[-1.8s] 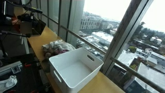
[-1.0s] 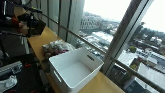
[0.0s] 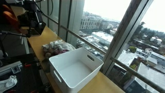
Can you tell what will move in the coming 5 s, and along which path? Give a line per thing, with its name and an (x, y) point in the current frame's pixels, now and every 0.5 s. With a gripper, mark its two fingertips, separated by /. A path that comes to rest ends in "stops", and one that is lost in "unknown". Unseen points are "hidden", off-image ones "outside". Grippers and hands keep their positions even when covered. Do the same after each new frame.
pink and red garment: (62, 52) (62, 52) (62, 52) (62, 52) (62, 52) (61, 50) (62, 40) (66, 23) (69, 23) (72, 32) (72, 44)
cream knit garment: (66, 47) (66, 47) (66, 47) (66, 48) (67, 48) (68, 48) (69, 43) (72, 32) (75, 35) (78, 45) (79, 54)
gripper: (40, 28)/(34, 27) (54, 35)/(47, 34) (61, 43)/(54, 42) (65, 49)/(58, 49) (64, 52)/(60, 52) (63, 50)/(61, 50) (64, 38)/(62, 38) (68, 21)/(66, 21) (78, 8)/(76, 9) (71, 35)/(70, 35) (68, 51)/(66, 50)

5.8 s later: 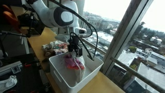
pink and red garment: (73, 63) (71, 70) (69, 78) stops
cream knit garment: (79, 69) (78, 71) (77, 72) stops
brown plush toy: (49, 52) (49, 52) (49, 52) (49, 52) (49, 52) (49, 53) (50, 53) (52, 50) (59, 42) (68, 29) (73, 33)
peach printed shirt: (63, 48) (63, 48) (63, 48) (63, 48) (63, 48) (63, 48) (63, 48) (63, 47) (64, 45) (68, 42) (70, 45)
light grey garment: (53, 45) (53, 45) (53, 45) (53, 45) (53, 45) (53, 46) (53, 47) (53, 47) (52, 47) (54, 48) (55, 49)
gripper: (77, 58)/(75, 58) (76, 58)/(71, 56) (68, 41)/(62, 39) (56, 41)/(49, 39) (56, 48)/(49, 47) (55, 55)/(48, 53) (53, 56)/(49, 55) (54, 52)/(54, 52) (61, 41)/(61, 41) (69, 29)/(69, 29) (74, 33)/(74, 33)

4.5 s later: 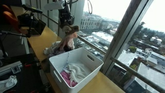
brown plush toy: (69, 28) (73, 34) (71, 48) (69, 60) (66, 65) (65, 67) stops
peach printed shirt: (68, 42) (70, 45) (70, 52) (69, 56) (69, 58) stops
gripper: (70, 29)/(70, 29) (74, 34)/(74, 34) (73, 47)/(73, 47) (69, 57)/(69, 57) (69, 61)/(66, 59) (72, 57)/(65, 53) (67, 43)/(59, 42) (63, 44)/(56, 43) (64, 49)/(58, 48) (65, 54)/(59, 52) (65, 56)/(58, 54)

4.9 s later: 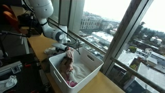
peach printed shirt: (69, 58) (70, 58) (70, 58) (70, 58) (70, 56) (73, 51) (77, 45) (86, 45) (95, 44) (98, 44) (89, 45)
purple checkered garment: (57, 55) (57, 55) (57, 55) (57, 55) (59, 53) (63, 50) (66, 47) (72, 48) (77, 50) (78, 52) (72, 57)
light grey garment: (54, 51) (54, 51) (55, 51) (55, 50) (59, 49) (64, 42) (70, 35) (76, 24) (81, 14) (83, 10) (75, 21)
gripper: (65, 56)/(59, 54) (64, 56)/(59, 54) (62, 56)/(60, 55) (62, 55)/(62, 55) (65, 50)/(65, 50) (71, 42)/(71, 42) (81, 33)/(81, 33) (88, 34)/(88, 34) (101, 14)/(101, 14) outside (98, 1)/(98, 1)

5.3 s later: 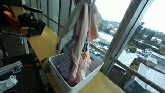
peach printed shirt: (85, 45) (82, 55) (80, 62) (78, 66) (79, 69) stops
purple checkered garment: (68, 59) (67, 66) (66, 69) (65, 71) (66, 68) stops
light grey garment: (71, 27) (68, 41) (66, 51) (64, 57) (61, 59) stops
gripper: (89, 13)/(89, 13) (83, 31)/(83, 31) (79, 43)/(79, 43) (74, 51)/(74, 51) (78, 52)/(72, 51) (76, 42)/(67, 41) (66, 41)/(59, 40) (63, 44)/(56, 42) (65, 44)/(58, 43) (67, 48)/(61, 47) (67, 52)/(62, 51)

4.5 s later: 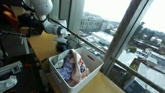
peach printed shirt: (79, 68) (79, 68) (79, 68) (79, 68) (79, 68) (79, 68) (79, 69) (79, 69) (79, 70) (79, 72) (79, 73)
dark blue garment: (65, 48) (65, 49) (65, 48) (67, 47) (72, 44) (77, 41) (79, 45) (80, 48) (80, 53) (75, 61) (74, 63)
gripper: (67, 49)/(61, 47) (67, 52)/(63, 51) (66, 51)/(65, 51) (68, 46)/(68, 46) (73, 39)/(72, 39) (82, 30)/(81, 30) (88, 26)/(87, 26) (93, 28)/(92, 28) (81, 43)/(80, 43) (72, 55)/(71, 55) (70, 62)/(69, 62)

